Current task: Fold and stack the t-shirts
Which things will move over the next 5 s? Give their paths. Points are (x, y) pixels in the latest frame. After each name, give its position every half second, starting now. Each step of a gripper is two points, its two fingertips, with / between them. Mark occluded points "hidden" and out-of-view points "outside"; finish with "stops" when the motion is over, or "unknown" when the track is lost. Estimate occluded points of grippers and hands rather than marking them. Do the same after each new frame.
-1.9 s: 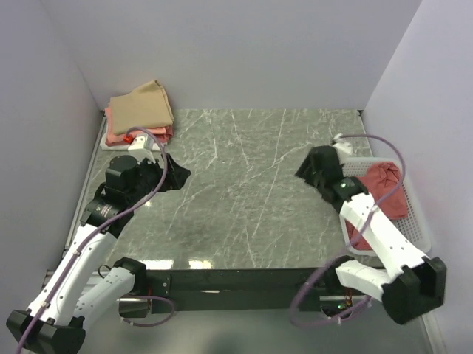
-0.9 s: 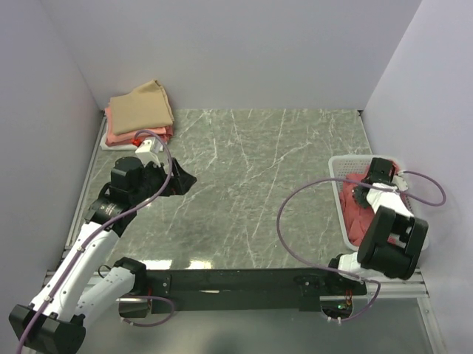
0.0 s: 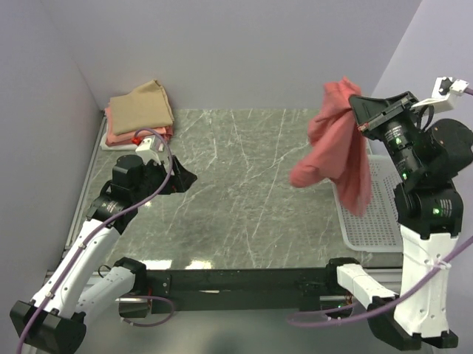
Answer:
red t-shirt: (338, 148) (300, 154) (270, 145) (247, 152) (245, 169) (248, 173) (248, 173) (248, 173) (250, 173) (248, 177) (253, 176)
robot's left gripper: (176, 177)/(196, 176) (175, 175)/(195, 174) (173, 175)/(194, 173) (166, 171)/(188, 167) (171, 174)/(191, 170) (160, 176)/(181, 168) (124, 167)/(146, 151) (120, 161)/(141, 144) (127, 163)/(148, 147) (159, 183)/(175, 170) (186, 196)/(203, 186)
robot's right gripper: (352, 95)/(352, 95) (315, 73)/(315, 73) (273, 64)/(273, 64) (228, 69)/(228, 69) (286, 112)/(292, 117) (237, 182)/(248, 182) (205, 180)/(218, 179) (209, 185)/(221, 182) (236, 197)/(236, 197) (271, 182)/(271, 182) (290, 182)/(290, 182)

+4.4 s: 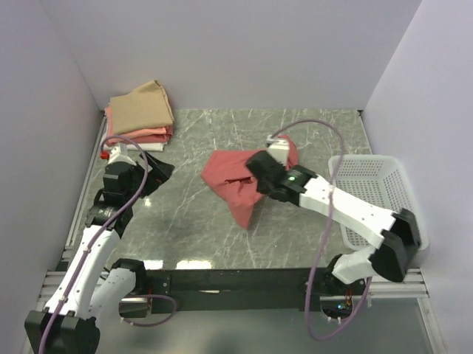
red t-shirt: (248, 177) (253, 176) (258, 177) (259, 175) (250, 174) (238, 175) (252, 94) (246, 148) (244, 163) stops
robot's left gripper: (156, 179)/(172, 166) (185, 196)/(202, 185) (199, 190)/(214, 181) (218, 185)/(218, 185) (180, 138)/(180, 138) (157, 122)/(157, 122) (152, 54)/(152, 54) (160, 117)/(169, 109) (151, 187)/(161, 176) (176, 173)/(185, 166) (176, 180)/(187, 176)
robot's right gripper: (265, 183)/(265, 183) (289, 182)/(289, 182) (298, 178)/(298, 178) (299, 174)/(299, 174) (326, 147)/(326, 147) (333, 135)/(333, 135) (330, 57)/(330, 57) (304, 146)/(309, 149) (294, 190)/(304, 197) stops

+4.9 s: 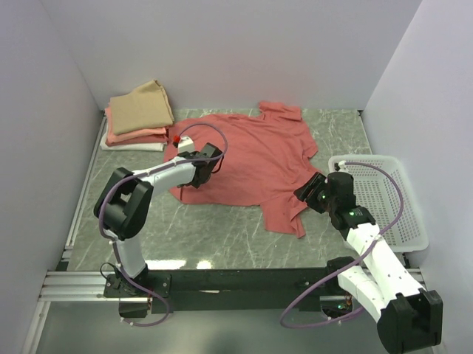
red t-shirt: (244, 163) (244, 163) (244, 163) (244, 163) (244, 163) (244, 163) (244, 164) (243, 165) (245, 166) (252, 168) (260, 171)
robot's left gripper: (177, 180)/(188, 176) (176, 183)/(187, 180) (175, 185)/(185, 182) (173, 187)/(179, 185) (168, 190)/(170, 189) (160, 193)/(160, 193) (157, 191)/(157, 191) (154, 190)/(154, 190) (151, 190)/(151, 190) (142, 158)/(142, 158) (93, 100)/(93, 100)
robot's right gripper: (296, 192)/(305, 198) (296, 191)/(305, 198) (296, 191)/(305, 197) (296, 192)/(305, 198) (297, 193)/(306, 199) (302, 201)/(312, 207) (299, 209)/(308, 216) (307, 210)/(308, 210) (309, 195)/(309, 195) (331, 163)/(331, 163) (410, 135)/(410, 135)

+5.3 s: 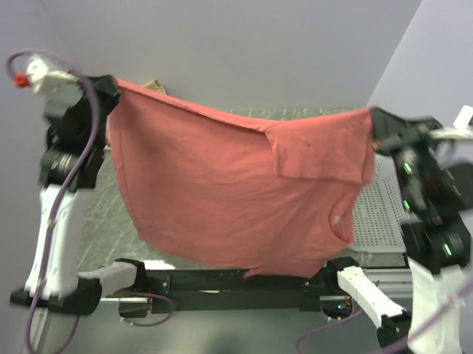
red t-shirt: (238, 181) (233, 105) (238, 109) (237, 160) (238, 171) (239, 170) (239, 167) stops
robot's left gripper: (110, 76)/(110, 76) (108, 27)/(108, 27) (131, 106)/(131, 106) (131, 186)/(131, 186) (126, 197)/(126, 197) (138, 184)/(138, 184) (143, 170)/(143, 170) (145, 165)/(145, 165) (148, 158)/(148, 158) stops
robot's right gripper: (372, 103)/(372, 103) (334, 26)/(334, 26) (318, 121)/(318, 121) (301, 202)/(301, 202) (308, 216)/(308, 216) (306, 203)/(306, 203) (305, 197)/(305, 197) (306, 190)/(306, 190) stops

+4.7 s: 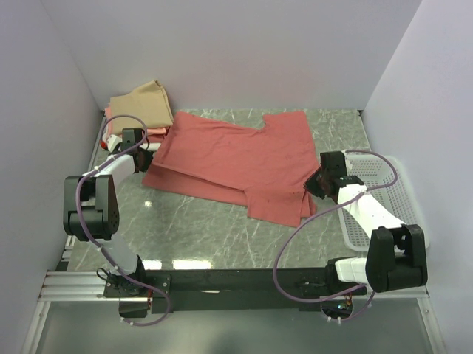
robot's left gripper: (149, 161)/(149, 161) (149, 162)/(150, 160) (141, 171)/(146, 161) (144, 186)/(147, 179) (145, 186)/(148, 180) (143, 187)/(147, 179) (143, 188)/(149, 178) (146, 189)/(151, 180) (148, 186)/(150, 182) stops
robot's right gripper: (306, 187)/(306, 187) (306, 188)/(306, 188) (305, 186)/(316, 197) (310, 208)/(311, 209) (306, 210)/(306, 210) (309, 211)/(309, 211) (311, 212)/(311, 212) (309, 204)/(313, 207) (307, 213)/(312, 218) stops

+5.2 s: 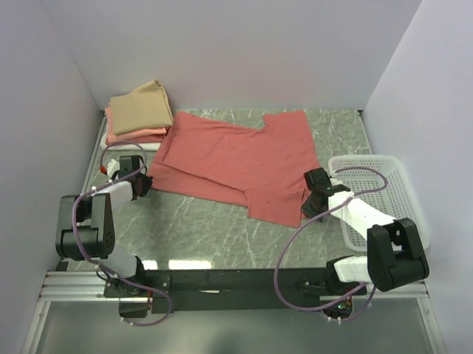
red t-shirt: (239, 165) (233, 174) (229, 185) (229, 188) stops
robot's left gripper: (149, 185)/(149, 185) (132, 194)/(132, 194) (127, 212)/(127, 212) (129, 226)/(135, 210) (135, 208)/(142, 195) (139, 204)/(147, 192) (141, 201)/(149, 189) (148, 199)/(156, 188) (152, 197)/(161, 185) stops
robot's right gripper: (308, 215)/(308, 215) (311, 207)/(311, 207) (311, 223)/(311, 223) (300, 224)/(315, 235) (286, 243)/(301, 250) (285, 241)/(294, 246) (286, 234)/(286, 234) (288, 204)/(288, 204) (286, 190)/(286, 190) (285, 185)/(285, 186) (275, 183)/(284, 187)

